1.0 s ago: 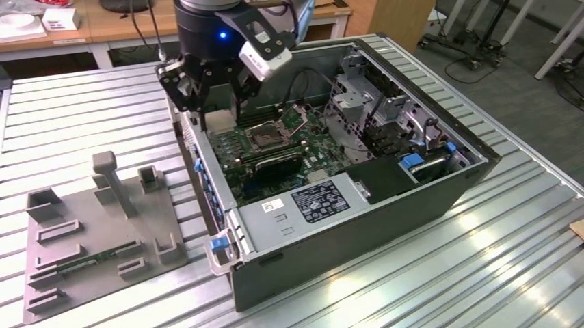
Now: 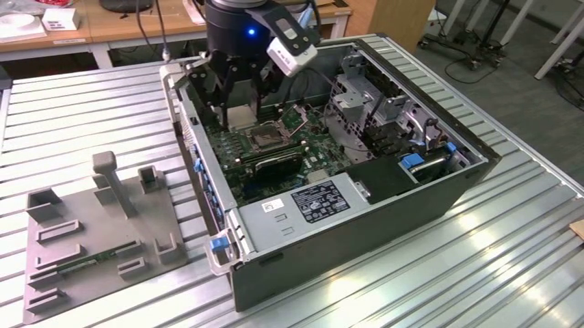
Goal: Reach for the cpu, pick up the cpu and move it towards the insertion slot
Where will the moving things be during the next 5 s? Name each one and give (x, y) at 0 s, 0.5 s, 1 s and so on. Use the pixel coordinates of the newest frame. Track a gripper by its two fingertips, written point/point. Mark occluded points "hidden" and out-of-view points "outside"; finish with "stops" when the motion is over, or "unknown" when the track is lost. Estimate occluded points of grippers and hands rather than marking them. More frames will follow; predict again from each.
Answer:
silver square cpu: (241, 117) (243, 116) (245, 116) (247, 116) (249, 116) stops
black robot gripper: (226, 126)/(258, 116) (228, 125)/(260, 115) (230, 125)/(262, 115) (232, 124)/(264, 115) (234, 124)/(266, 115) stops

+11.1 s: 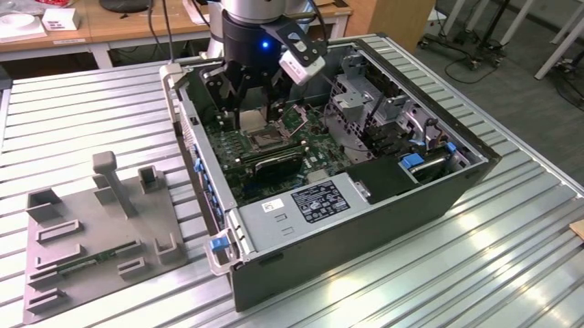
silver square cpu: (252, 121) (258, 120) (264, 118) (269, 117) (269, 114) (268, 111) (268, 108) (267, 106) stops
black robot gripper: (237, 129)/(268, 120) (244, 128)/(274, 119) (250, 126)/(279, 117) (256, 124)/(284, 116) (256, 121)/(283, 113) (255, 118)/(283, 110) (254, 115)/(282, 107) (254, 113)/(282, 105) stops

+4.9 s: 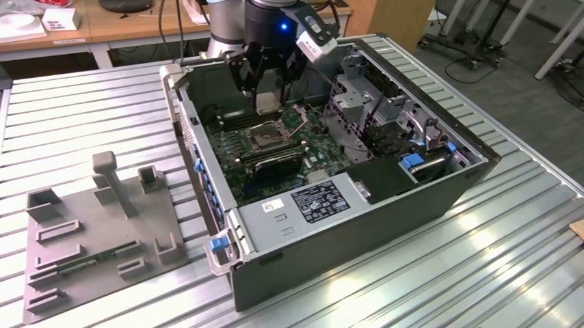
silver square cpu: (267, 103) (267, 102) (264, 99) (263, 96) (262, 95) (261, 94) (261, 94) (261, 93) (264, 92) stops
black robot gripper: (254, 109)/(281, 102) (253, 109)/(280, 101) (251, 105)/(278, 98) (249, 102)/(276, 95) (248, 101)/(276, 94) (248, 101)/(275, 93) (247, 100)/(275, 93) (247, 99)/(275, 92) (251, 98)/(278, 91) stops

